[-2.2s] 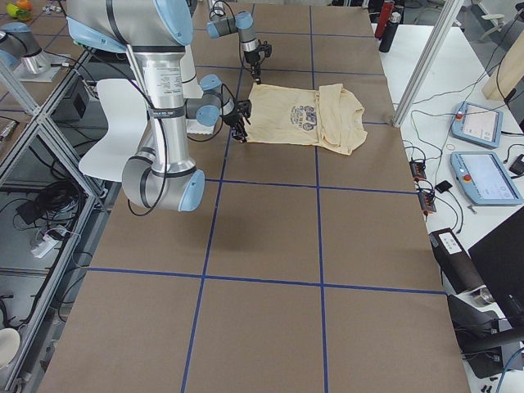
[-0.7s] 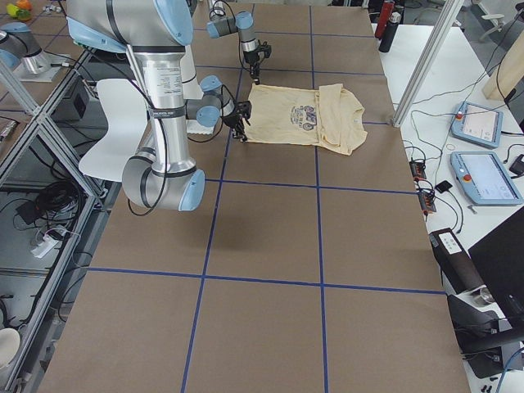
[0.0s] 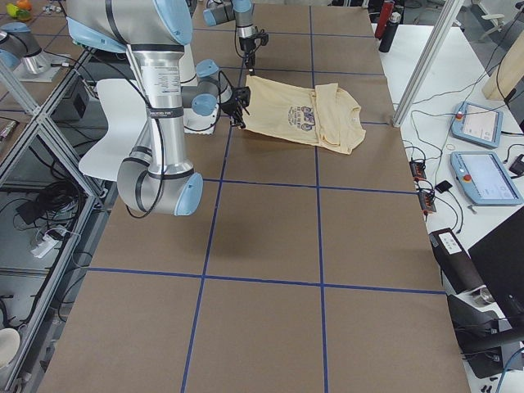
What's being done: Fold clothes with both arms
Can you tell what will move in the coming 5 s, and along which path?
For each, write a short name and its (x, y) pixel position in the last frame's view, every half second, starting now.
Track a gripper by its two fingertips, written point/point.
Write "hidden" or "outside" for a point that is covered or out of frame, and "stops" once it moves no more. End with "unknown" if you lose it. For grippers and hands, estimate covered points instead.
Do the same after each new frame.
cream printed shirt: (304, 113) (296, 113) (288, 112) (289, 113) (295, 114) (301, 115) stops
robot's left gripper: (251, 73)/(251, 73) (238, 55)/(238, 55) (244, 62)/(244, 62) (275, 61)/(275, 61) (299, 55)/(299, 56) (313, 59)/(313, 59) (325, 70)/(325, 70) (325, 79)/(325, 80) (325, 78)/(325, 82) (324, 71)/(322, 80) (312, 64)/(309, 72)
robot's right gripper: (241, 125)/(241, 125) (222, 112)/(222, 112) (235, 112)/(235, 112) (267, 112)/(267, 112) (293, 112)/(293, 112) (312, 116)/(312, 116) (328, 128)/(328, 128) (332, 138)/(332, 138) (333, 137)/(332, 139) (334, 124)/(332, 136) (328, 121)/(328, 136)

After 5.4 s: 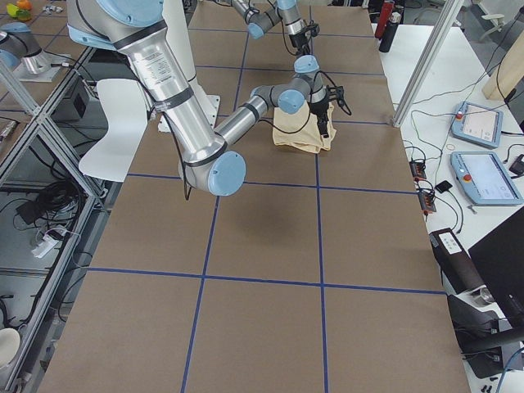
cream printed shirt: (303, 119) (303, 119) (303, 119) (303, 119) (303, 119) (303, 119) (303, 119) (303, 119) (303, 118) (304, 116) (314, 108)
robot's left gripper: (309, 64)/(305, 71) (308, 64)/(305, 71) (308, 63)/(304, 71) (299, 68)/(295, 76) (285, 79)/(282, 87) (282, 85)/(279, 90) (280, 86)/(278, 91) (280, 90)/(278, 93) (280, 90)/(280, 90) (300, 79)/(300, 79) (329, 72)/(329, 72)

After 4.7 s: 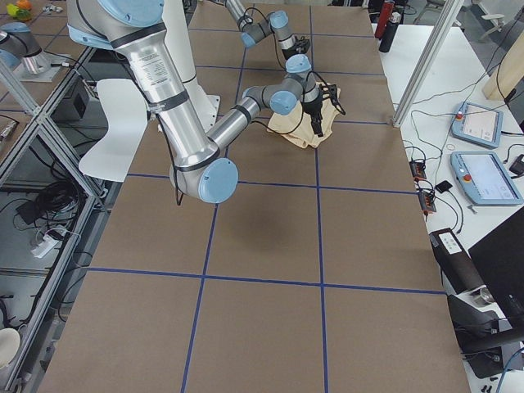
cream printed shirt: (304, 115) (322, 104) (331, 99) stops
robot's left gripper: (312, 74)/(312, 74) (342, 72)/(342, 72) (359, 73)/(359, 73) (357, 62)/(355, 69) (351, 54)/(347, 64) stops
robot's right gripper: (320, 120)/(320, 136) (319, 120)/(320, 136) (317, 119)/(318, 135) (318, 117)/(319, 133) (325, 106)/(322, 120) (321, 105)/(319, 118) (316, 110)/(315, 119) (316, 113)/(315, 120) (317, 113)/(316, 119) (317, 116)/(316, 121) (317, 117)/(317, 118)

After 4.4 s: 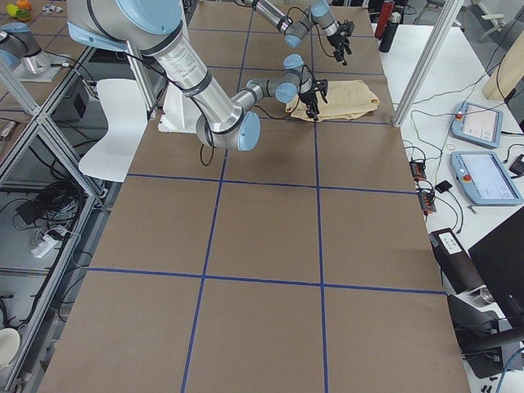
cream printed shirt: (333, 101) (333, 101) (329, 105) (321, 112) (314, 118) stops
robot's right gripper: (317, 116)/(316, 121) (317, 118)/(317, 118) (314, 120)/(314, 120) (301, 129)/(301, 129) (288, 131)/(288, 132) (298, 121)/(297, 128) (301, 121)/(300, 129) (301, 126)/(300, 132) stops

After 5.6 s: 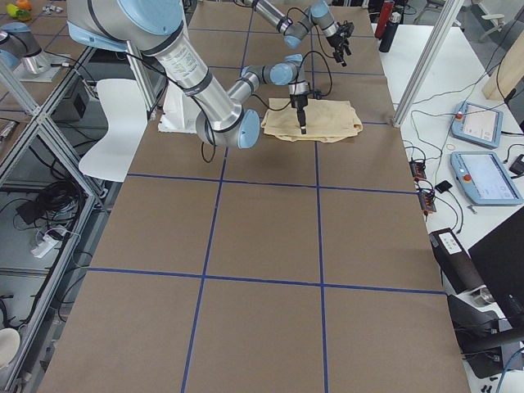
robot's right gripper: (302, 129)/(304, 134) (302, 129)/(303, 134) (301, 129)/(302, 134) (299, 131)/(300, 135) (299, 134)/(301, 138) (301, 143)/(303, 148) (300, 155)/(303, 160) (303, 138)/(306, 145) (318, 123)/(322, 131) (328, 129)/(333, 136) (326, 134)/(331, 141)

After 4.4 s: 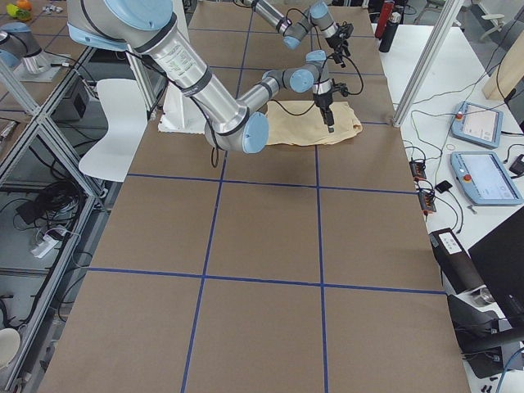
robot's left gripper: (348, 56)/(344, 67) (349, 56)/(344, 66) (349, 56)/(344, 66) (349, 55)/(344, 66) (349, 55)/(344, 65) (349, 55)/(343, 65) (336, 54)/(332, 62) (294, 68)/(291, 74) (274, 85)/(273, 92) (272, 90)/(271, 98) (271, 96)/(270, 101)
robot's right gripper: (327, 127)/(332, 134) (327, 133)/(332, 141) (325, 136)/(329, 143) (323, 139)/(328, 146) (329, 146)/(335, 153) (339, 150)/(344, 157) (332, 129)/(336, 140) (300, 118)/(302, 132) (281, 118)/(282, 133) stops

